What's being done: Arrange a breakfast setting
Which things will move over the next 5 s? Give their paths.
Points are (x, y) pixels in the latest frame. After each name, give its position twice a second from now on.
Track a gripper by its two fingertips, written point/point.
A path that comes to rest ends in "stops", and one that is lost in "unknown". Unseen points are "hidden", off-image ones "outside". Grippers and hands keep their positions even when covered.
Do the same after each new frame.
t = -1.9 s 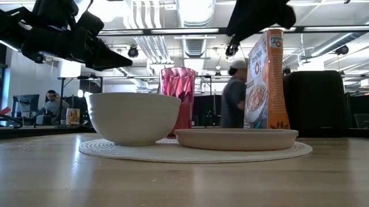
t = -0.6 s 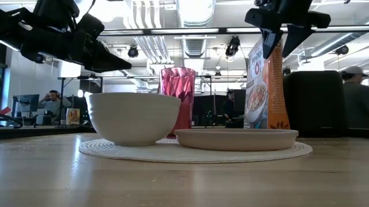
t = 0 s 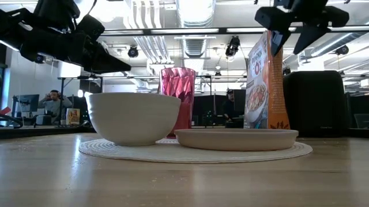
orange cereal bag: (266, 84) (265, 84) (263, 85) (261, 85) (257, 86) (254, 87) (273, 70) (291, 52) (294, 37) (276, 18) (251, 12)
robot's right gripper: (275, 55)/(295, 54) (276, 68)/(296, 66) (259, 73)/(276, 70) (262, 77)/(271, 75) (267, 80)/(267, 80) (255, 65)/(255, 65) (255, 33)/(255, 33) (275, 11)/(275, 11) outside outside outside

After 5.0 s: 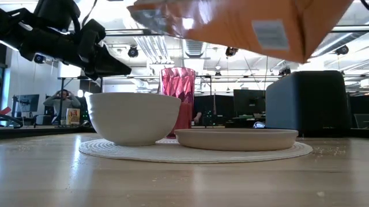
orange cereal bag: (251, 12) (270, 27) (259, 24) (204, 11) (165, 9) (161, 8) (153, 8) (149, 12) stops
robot's left gripper: (131, 73)/(131, 72) (133, 45)/(133, 44) (125, 52)/(125, 51) (120, 58)/(120, 57) (118, 60)/(119, 60) (113, 62)/(113, 62) (109, 61)/(110, 61) stops

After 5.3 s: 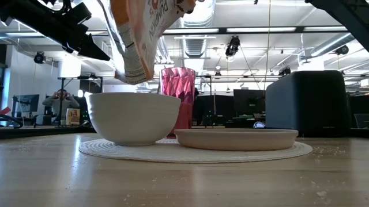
orange cereal bag: (148, 11) (147, 16) (147, 14) (146, 14) (146, 14) (145, 13) (138, 9) (176, 14) (197, 17) (218, 20) (219, 18)
robot's left gripper: (108, 60)/(109, 60) (108, 60)/(109, 60) (108, 60)/(109, 60) (108, 60)/(109, 60) (108, 60)/(109, 60) (108, 60)/(109, 60) (108, 60)/(109, 60) (108, 60)/(109, 60) (108, 60)/(109, 60) (111, 56)/(111, 56) (117, 44)/(117, 43)

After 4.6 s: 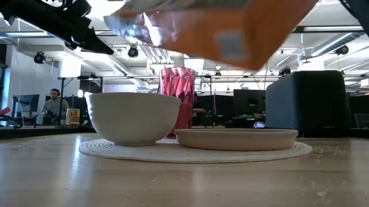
orange cereal bag: (222, 20) (218, 17) (213, 15) (199, 13) (199, 12) (199, 15) (198, 16) (200, 12) (199, 4) (196, 2) (182, 3)
robot's left gripper: (112, 54)/(113, 54) (119, 35)/(119, 34) (126, 10)/(123, 2) (135, 8)/outside (148, 6)/outside (159, 0)/outside outside outside outside outside outside

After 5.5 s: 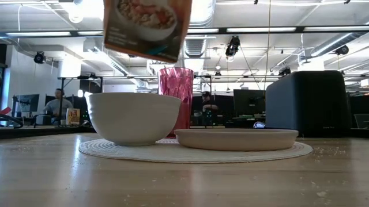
orange cereal bag: (149, 9) (119, 27) (97, 44) (89, 76) (84, 88) (82, 93) (81, 93) (77, 90) (76, 87) stops
robot's left gripper: outside outside (91, 14)/(91, 14) (91, 52)/(91, 52) (84, 64)/(84, 64) (81, 67)/(81, 67) (80, 70)/(81, 70) (69, 67)/(79, 71) (67, 48)/(86, 51) (72, 23)/(88, 28) (73, 16)/(88, 20)
robot's right gripper: outside outside outside outside outside outside outside outside outside (191, 16)/(190, 23) (192, 14)/(199, 20)

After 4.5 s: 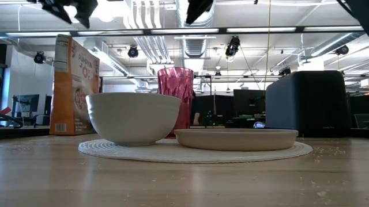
robot's left gripper: (72, 23)/(88, 28) (73, 16)/(88, 20) (80, 12)/(93, 17) (85, 10)/(97, 14) (86, 13)/(97, 17) (87, 15)/(97, 18) (81, 26)/(90, 24) (91, 27)/(95, 18) (95, 32)/(99, 24) (96, 27)/(101, 20) (96, 28)/(101, 21)
robot's right gripper: (191, 16)/(190, 23) (192, 14)/(199, 20) outside/(195, 7) outside/(188, 3) outside/(192, 4) (210, 3)/(217, 11) (229, 4)/(236, 9) (256, 19)/(263, 22) (270, 43)/(278, 47) (274, 57)/(283, 60) (287, 60)/(297, 60)

